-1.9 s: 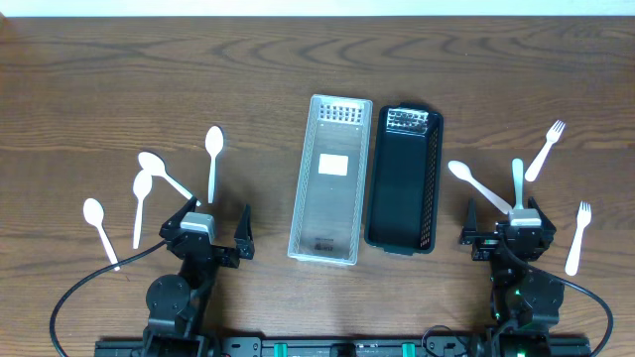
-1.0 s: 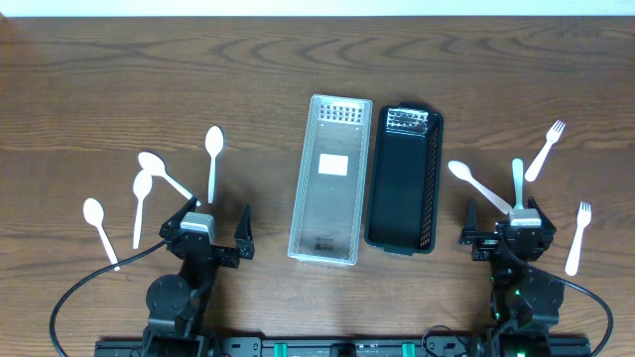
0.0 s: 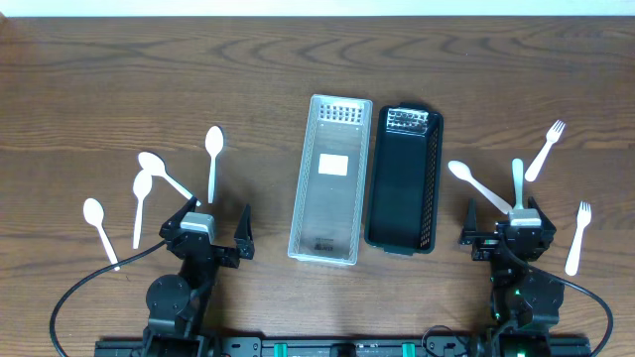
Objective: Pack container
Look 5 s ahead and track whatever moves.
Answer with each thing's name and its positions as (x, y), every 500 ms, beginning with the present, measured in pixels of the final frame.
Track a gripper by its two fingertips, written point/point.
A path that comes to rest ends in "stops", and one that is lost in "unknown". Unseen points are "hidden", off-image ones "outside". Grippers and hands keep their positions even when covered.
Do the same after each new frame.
clear plastic basket: (330, 179) (330, 179) (330, 179) (330, 179) (330, 179) (330, 179) (330, 179) (324, 180) (322, 180) (307, 180) (304, 180)
black plastic basket: (404, 178) (404, 178) (404, 178) (404, 178) (404, 178) (404, 178) (400, 177) (392, 176) (390, 176) (374, 177) (370, 178)
robot's left gripper: (196, 197)/(248, 207) (196, 197)/(248, 207) (196, 199)/(245, 205) (167, 141)/(224, 138) (166, 141)/(220, 136) (180, 154)/(225, 150) stops
robot's right gripper: (471, 199)/(528, 198) (471, 199)/(528, 198) (472, 196)/(526, 198) (495, 131)/(555, 136) (494, 121)/(524, 123) (478, 146)/(478, 146) (434, 153)/(435, 153) (417, 143)/(419, 144) (429, 179)/(431, 180) (401, 187)/(404, 188) (438, 163)/(453, 166)

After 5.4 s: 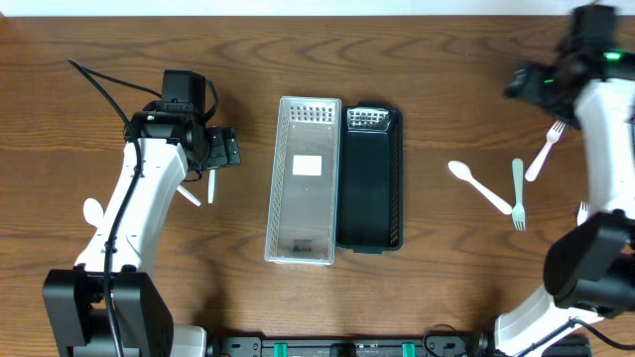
white plastic fork: (545, 151) (545, 151) (545, 151) (545, 151) (542, 147) (538, 142) (534, 136) (458, 107) (411, 115) (394, 152) (377, 188)
robot's right gripper: (518, 90)/(565, 112) (543, 129)/(586, 155) (537, 130)/(577, 154) (524, 141)/(561, 164) (536, 148)/(548, 156) (540, 149)/(545, 152) (536, 142)/(541, 145) (468, 78)/(473, 79) (370, 150)/(374, 151) (357, 181)/(382, 182) (417, 101)/(468, 84)

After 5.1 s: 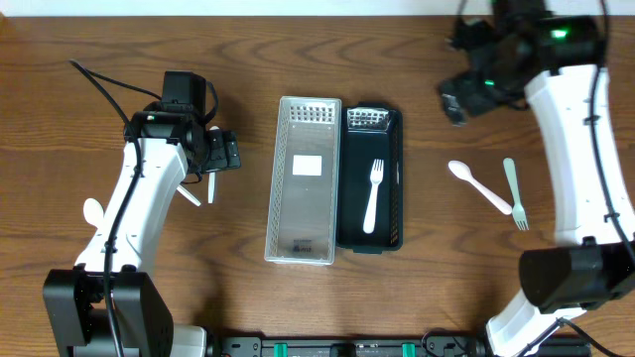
white plastic spoon: (479, 186) (479, 186) (479, 186) (479, 186) (479, 186) (479, 186) (479, 179) (478, 167) (423, 106) (384, 153) (352, 187)
robot's right gripper: (448, 109)/(499, 88) (463, 173)/(498, 148) (453, 186)/(482, 157) (453, 190)/(475, 166) (457, 185)/(470, 171) (454, 177)/(471, 160) (458, 173)/(467, 165) (458, 165)/(468, 158) (416, 64)/(430, 60) (371, 133)/(385, 135) (363, 150)/(395, 151)

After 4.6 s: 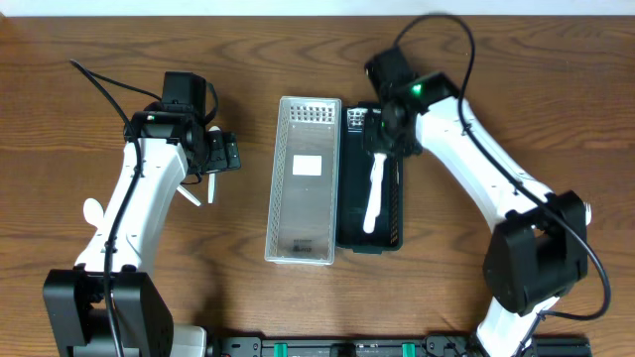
white plastic spoon: (378, 169) (345, 191) stops
mint green plastic fork: hidden hidden (516, 194) (516, 194) (516, 194) (514, 194) (508, 194) (504, 191) (442, 140) (379, 88) (372, 171)
robot's right gripper: (373, 149)/(387, 151) (362, 135)/(396, 134) (507, 91)/(566, 93) (500, 167)/(550, 168) (484, 187)/(526, 187) (485, 195)/(517, 196) (495, 196)/(510, 197) (501, 194)/(506, 195) (480, 102)/(485, 103) (373, 98)/(377, 97) (364, 155)/(388, 155)

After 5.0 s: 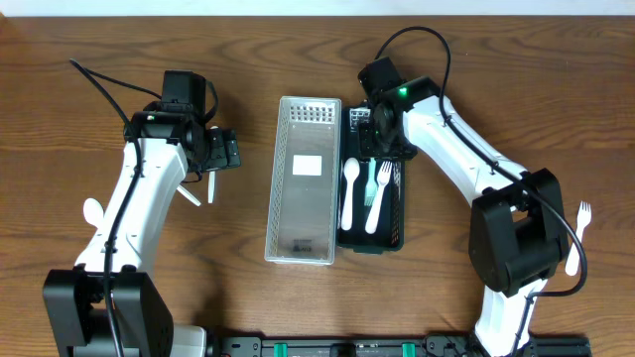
white plastic fork: (578, 237) hidden hidden (578, 237) (578, 237) (578, 237) (573, 235) (568, 233) (544, 214) (456, 84) (380, 149)
robot's right gripper: (364, 155)/(388, 155) (434, 90)/(462, 95) (597, 143)/outside (571, 188)/(620, 206) (561, 201)/(606, 219) (555, 206)/(595, 223) (564, 210)/(586, 219) (571, 212)/(579, 215) (548, 192)/(553, 194) (452, 59)/(459, 59) (368, 134)/(374, 134)

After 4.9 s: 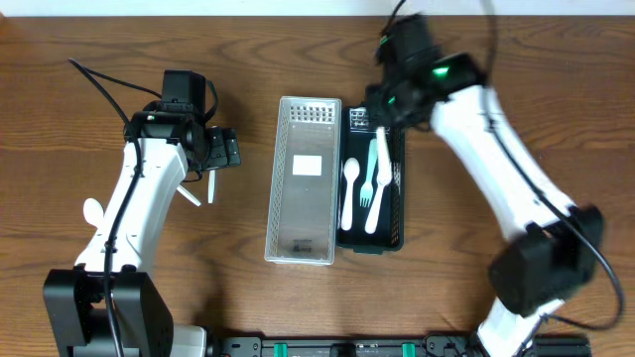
white plastic fork: (382, 141) (374, 182) (385, 197) stops
robot's left gripper: (179, 157)/(228, 153) (179, 157)/(228, 153) (179, 157)/(228, 153) (179, 157)/(228, 153) (169, 166)/(221, 163) (154, 90)/(212, 87) (186, 135)/(231, 133) (193, 152)/(235, 150) (204, 165)/(233, 163) (212, 159)/(227, 158) (217, 157)/(223, 156)
robot's right gripper: (374, 115)/(380, 115) (365, 157)/(371, 157) (355, 157)/(380, 155) (410, 75)/(413, 75) (467, 67)/(506, 74) (467, 66)/(518, 75) (469, 69)/(522, 77) (471, 72)/(524, 80) stops

